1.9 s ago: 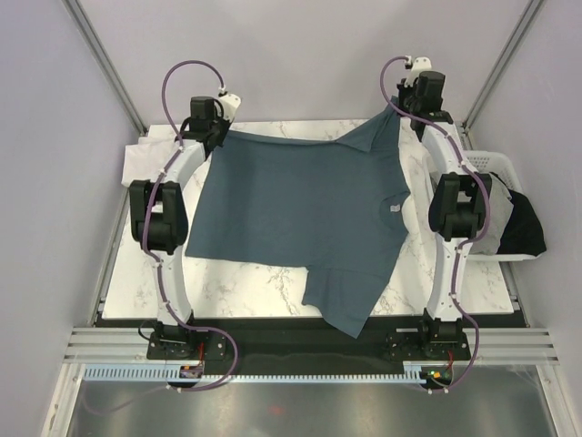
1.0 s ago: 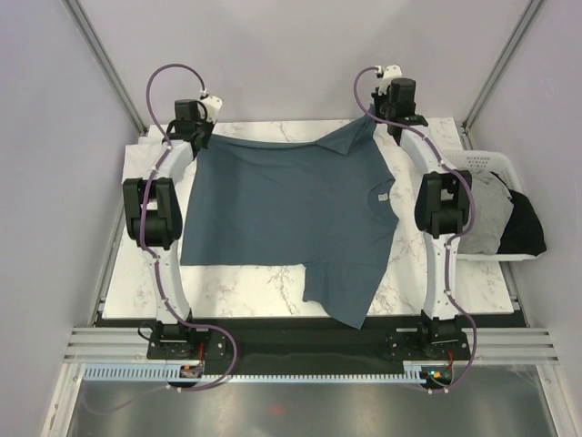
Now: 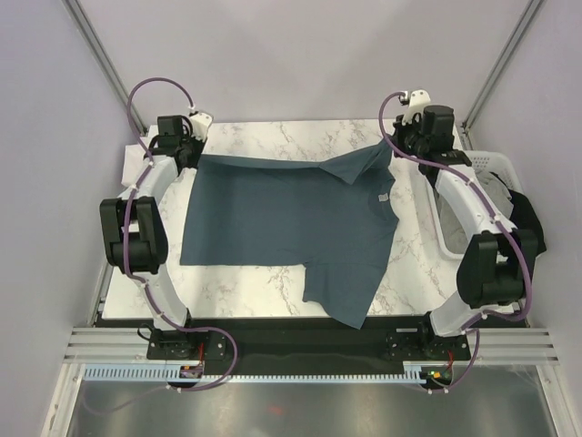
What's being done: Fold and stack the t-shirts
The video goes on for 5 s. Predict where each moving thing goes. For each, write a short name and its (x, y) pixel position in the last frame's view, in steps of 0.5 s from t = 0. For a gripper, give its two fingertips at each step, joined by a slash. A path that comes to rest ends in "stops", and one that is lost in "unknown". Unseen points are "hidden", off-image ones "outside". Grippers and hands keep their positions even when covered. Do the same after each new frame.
robot's left gripper: (196, 157)/(196, 157) (196, 167)/(196, 167) (199, 189)/(199, 189) (197, 190)/(197, 190) (190, 199)/(200, 203) (185, 192)/(211, 202) (219, 204)/(240, 213) (220, 209)/(241, 218) stops
robot's right gripper: (392, 139)/(392, 139) (391, 158)/(391, 158) (388, 177)/(388, 177) (387, 185)/(387, 185) (385, 187)/(385, 187) (382, 187)/(382, 187) (375, 183)/(375, 183) (369, 169)/(369, 169) (365, 164)/(377, 162) (361, 179)/(367, 178) (355, 202)/(360, 201)

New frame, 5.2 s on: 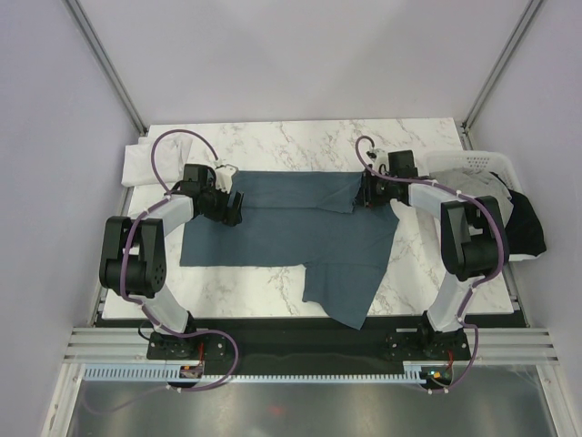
robot's right gripper: (353, 204)/(358, 203) (348, 207)/(351, 207) (346, 208)/(346, 208) (337, 208)/(337, 208) (330, 208)/(330, 208) (325, 213)/(325, 213) (320, 218)/(330, 214) (362, 209)/(372, 206) (371, 216)/(379, 215) (375, 217)/(383, 216) (380, 221)/(381, 221)

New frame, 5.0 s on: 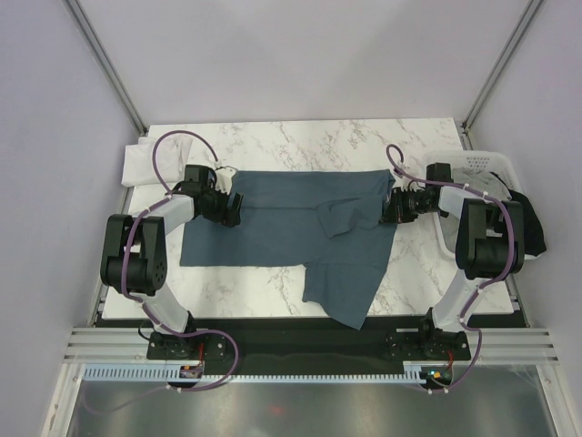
robot's right gripper: (380, 221)/(381, 221) (377, 223)/(383, 221) (378, 221)/(378, 221) (378, 226)/(378, 226) (377, 236)/(381, 235) (350, 224)/(354, 218) (339, 234)/(342, 227) (335, 232)/(338, 224) (336, 229)/(336, 229) (332, 231)/(337, 221) (335, 238)/(340, 226)

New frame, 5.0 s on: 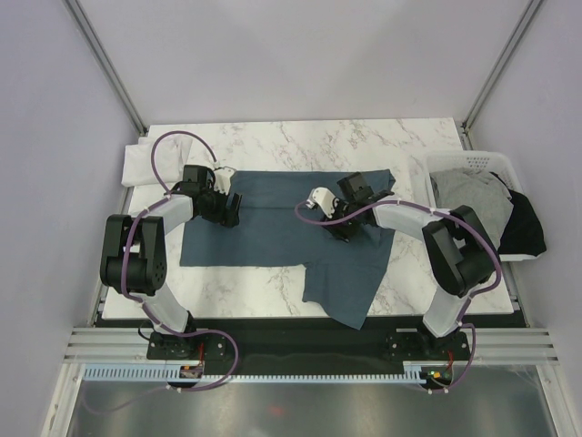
blue-grey t-shirt: (300, 229) (300, 228) (300, 228) (300, 228) (300, 228) (300, 228) (299, 229) (300, 222) (302, 213) (304, 206) (305, 204)
robot's left gripper: (217, 213)/(238, 222) (217, 213)/(237, 221) (217, 214)/(237, 222) (216, 214)/(237, 222) (216, 214)/(237, 222) (214, 213)/(237, 221) (206, 178)/(229, 183) (214, 190)/(235, 192) (217, 177)/(237, 175) (219, 175)/(240, 173) (223, 128)/(251, 139)
robot's right gripper: (335, 238)/(340, 226) (336, 236)/(338, 231) (334, 236)/(338, 228) (331, 228)/(332, 227) (323, 232)/(323, 232) (315, 238)/(319, 230) (346, 189)/(355, 184) (355, 193)/(364, 192) (359, 169)/(367, 169) (362, 170)/(371, 169) (370, 174)/(384, 164)

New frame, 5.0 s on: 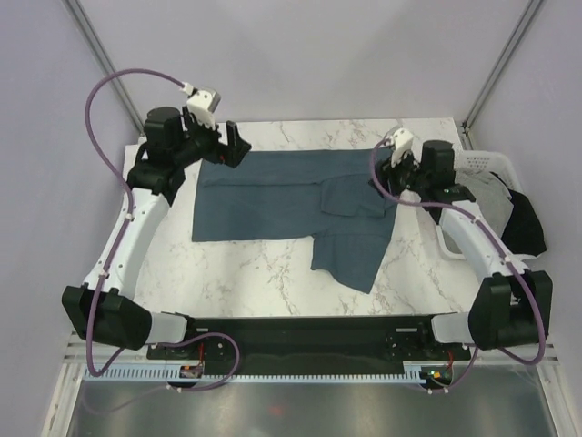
blue-grey t-shirt: (305, 204) (305, 204) (305, 204) (305, 204) (304, 204) (304, 203) (304, 203) (304, 203) (303, 201) (302, 195) (298, 189)
robot's left gripper: (223, 135)/(251, 146) (216, 214)/(241, 227) (210, 210)/(235, 222) (208, 210)/(233, 222) (196, 213)/(222, 223) (190, 228)/(206, 232) (193, 233)/(206, 236) (192, 235)/(205, 238) (198, 240)/(198, 240) (192, 219)/(192, 219) (196, 198)/(196, 198)
robot's right gripper: (368, 182)/(382, 171) (366, 279)/(369, 263) (366, 300)/(365, 285) (366, 294)/(366, 282) (365, 288)/(365, 288) (364, 280)/(364, 280) (364, 278)/(364, 278) (365, 278)/(365, 278) (366, 273)/(366, 273) (376, 236)/(376, 236) (373, 183)/(373, 183)

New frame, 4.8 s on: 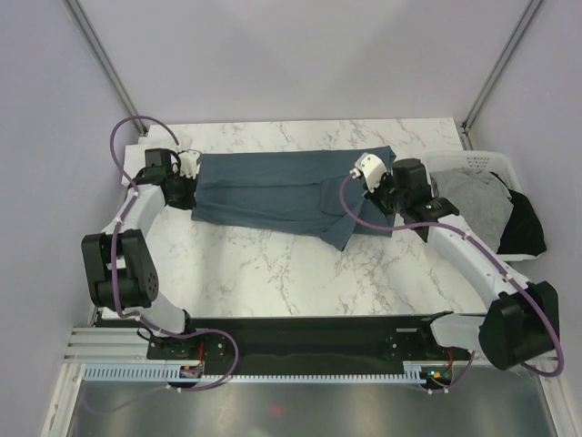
blue-grey t-shirt: (299, 191) (298, 185) (298, 180) stops
robot's left gripper: (194, 204)/(194, 204) (198, 181)/(198, 181) (202, 174)/(202, 174) (203, 172)/(203, 172) (200, 173)/(200, 173) (194, 174)/(201, 175) (203, 167)/(216, 169) (227, 196)/(238, 198) stops
robot's right gripper: (373, 196)/(373, 196) (370, 155)/(370, 155) (363, 141)/(363, 141) (363, 138)/(363, 138) (360, 131)/(360, 131) (359, 133)/(360, 133) (353, 142)/(362, 138) (340, 166)/(348, 163) (341, 180)/(349, 178) (342, 183)/(347, 181) (341, 174)/(341, 174)

